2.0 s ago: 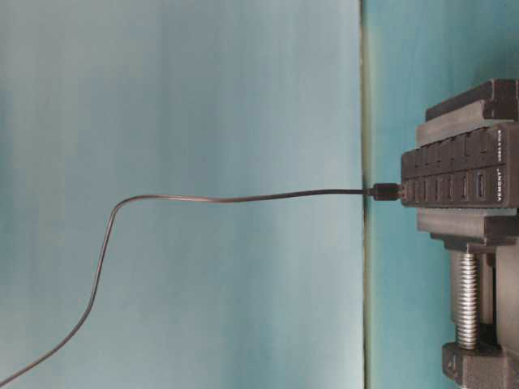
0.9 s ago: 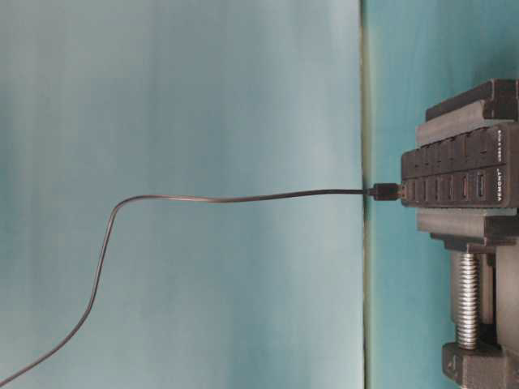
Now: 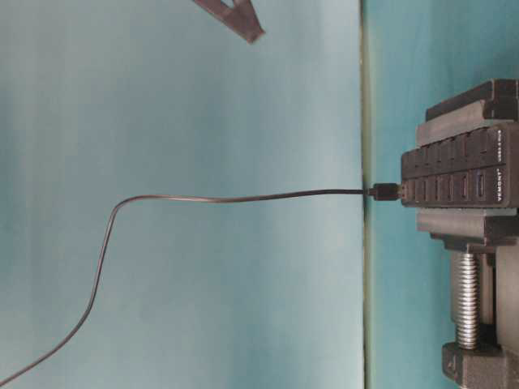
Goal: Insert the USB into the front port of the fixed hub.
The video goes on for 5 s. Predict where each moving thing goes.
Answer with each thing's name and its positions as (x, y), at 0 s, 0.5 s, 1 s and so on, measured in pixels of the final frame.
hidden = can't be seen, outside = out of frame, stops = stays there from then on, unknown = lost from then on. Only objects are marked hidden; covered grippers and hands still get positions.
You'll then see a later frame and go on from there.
robot's right gripper: (246, 16) (278, 70) (309, 108) (322, 146) (339, 154) (350, 152) (348, 167) (346, 180) (345, 185) (349, 185) (352, 187)

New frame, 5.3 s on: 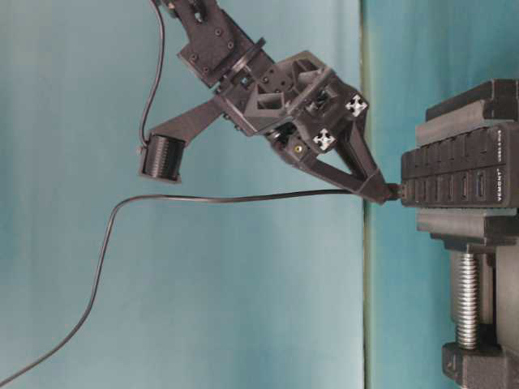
black USB plug with cable: (389, 192) (388, 193) (388, 194) (387, 194) (372, 194) (339, 189) (322, 188) (317, 189) (328, 188) (345, 182) (379, 185)
robot's right gripper: (360, 188) (361, 189) (361, 189) (362, 189) (345, 190) (311, 183) (281, 176) (284, 177) (292, 173) (305, 169) (350, 177)

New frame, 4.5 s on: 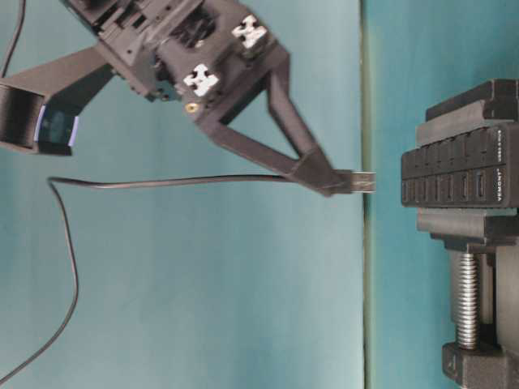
black USB plug with cable: (345, 182) (379, 185) (413, 189) (436, 191) (443, 190) (449, 190) (451, 189) (452, 188) (454, 184) (456, 182) (459, 185)
robot's right gripper: (305, 169) (350, 177) (384, 176) (397, 182) (402, 182) (405, 182) (412, 179) (416, 173) (421, 165) (420, 167) (425, 178)

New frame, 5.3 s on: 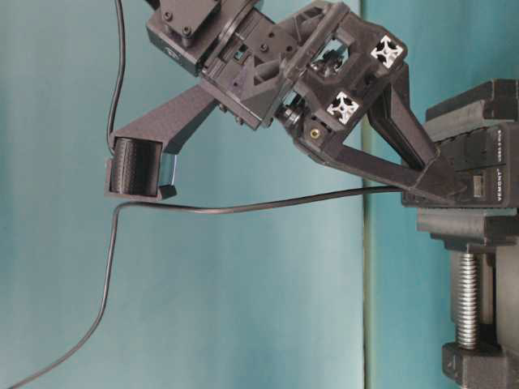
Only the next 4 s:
robot's right gripper: (429, 173) (439, 169) (451, 166) (455, 166) (450, 166) (446, 166) (445, 167) (410, 172) (355, 126)

